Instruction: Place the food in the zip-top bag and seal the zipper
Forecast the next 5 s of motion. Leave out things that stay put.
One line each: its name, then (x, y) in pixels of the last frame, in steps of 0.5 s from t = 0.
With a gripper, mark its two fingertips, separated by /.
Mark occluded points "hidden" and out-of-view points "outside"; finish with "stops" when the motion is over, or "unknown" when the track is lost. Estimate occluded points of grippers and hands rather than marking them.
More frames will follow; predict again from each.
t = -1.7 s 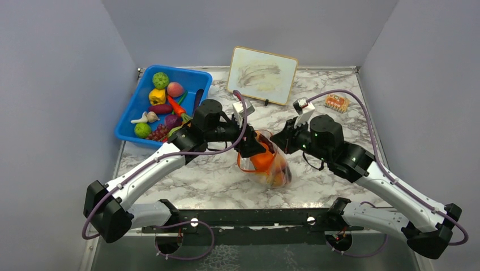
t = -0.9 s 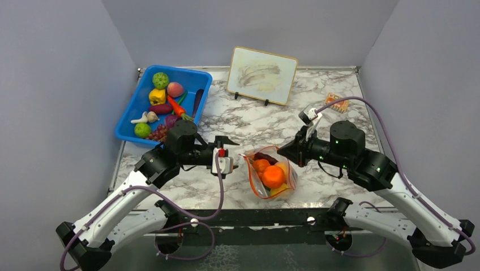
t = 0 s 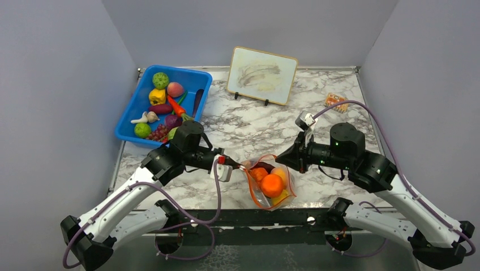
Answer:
clear zip-top bag with red zipper: (270, 182) (271, 179) (274, 177) (277, 176) (278, 175) (279, 175) (279, 174) (278, 176) (280, 176) (280, 175) (277, 173)
orange fruit: (272, 185) (273, 186) (276, 184) (279, 181) (281, 178) (282, 177) (283, 177) (283, 180) (284, 180) (285, 177) (283, 173)
robot's left gripper: (243, 167)/(243, 167) (249, 162)/(249, 162) (253, 159)/(253, 159) (256, 154)/(256, 154) (257, 152)/(257, 152) (256, 151)/(256, 151) (253, 150)/(253, 150) (249, 149)/(248, 165) (254, 153)/(251, 166) (253, 158)/(253, 158) (250, 155)/(250, 156)
robot's right gripper: (276, 159)/(276, 158) (271, 149)/(277, 143) (261, 147)/(271, 132) (253, 150)/(258, 142) (253, 151)/(257, 144) (255, 149)/(256, 147) (258, 151)/(258, 149) (259, 156)/(259, 154) (254, 158)/(254, 156) (253, 158)/(253, 156) (259, 156)/(259, 154)

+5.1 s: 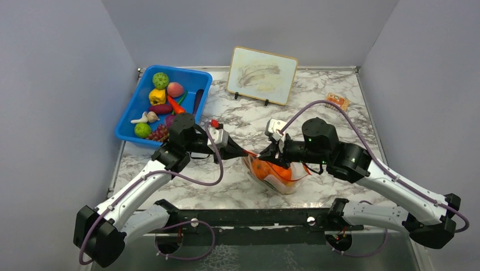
clear zip-top bag with red zipper: (275, 172) (266, 170) (263, 170) (260, 171) (253, 162) (245, 153) (252, 148) (250, 150) (254, 168) (251, 169) (262, 155)
orange fruit: (281, 172) (276, 170) (273, 169) (268, 168) (261, 158) (254, 147) (259, 143) (255, 144) (259, 161) (258, 155) (268, 141)
robot's left gripper: (249, 153)/(249, 153) (241, 145)/(241, 149) (251, 149)/(247, 166) (251, 152)/(251, 152) (239, 136)/(239, 136) (232, 122)/(232, 122) (231, 119)/(231, 119) (229, 121)/(229, 121) (236, 145)/(236, 145) (236, 141)/(237, 141) (233, 117)/(242, 126)
robot's right gripper: (260, 155)/(260, 154) (264, 155)/(265, 153) (258, 157)/(258, 155) (258, 157)/(259, 155) (268, 154)/(268, 153) (279, 154)/(280, 152) (286, 149)/(287, 147) (284, 147)/(286, 146) (294, 165)/(295, 164) (286, 156)/(287, 155) (292, 133)/(294, 133)

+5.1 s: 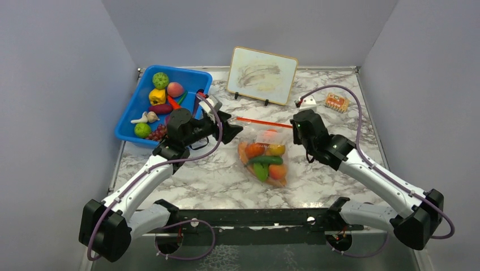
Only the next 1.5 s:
robot's left gripper: (232, 116)/(243, 127) (224, 118)/(239, 133) (217, 116)/(235, 124) (215, 108)/(234, 117)
robot's right gripper: (296, 129)/(297, 129) (297, 124)/(312, 124) (292, 123)/(316, 123) (303, 127)/(325, 125)

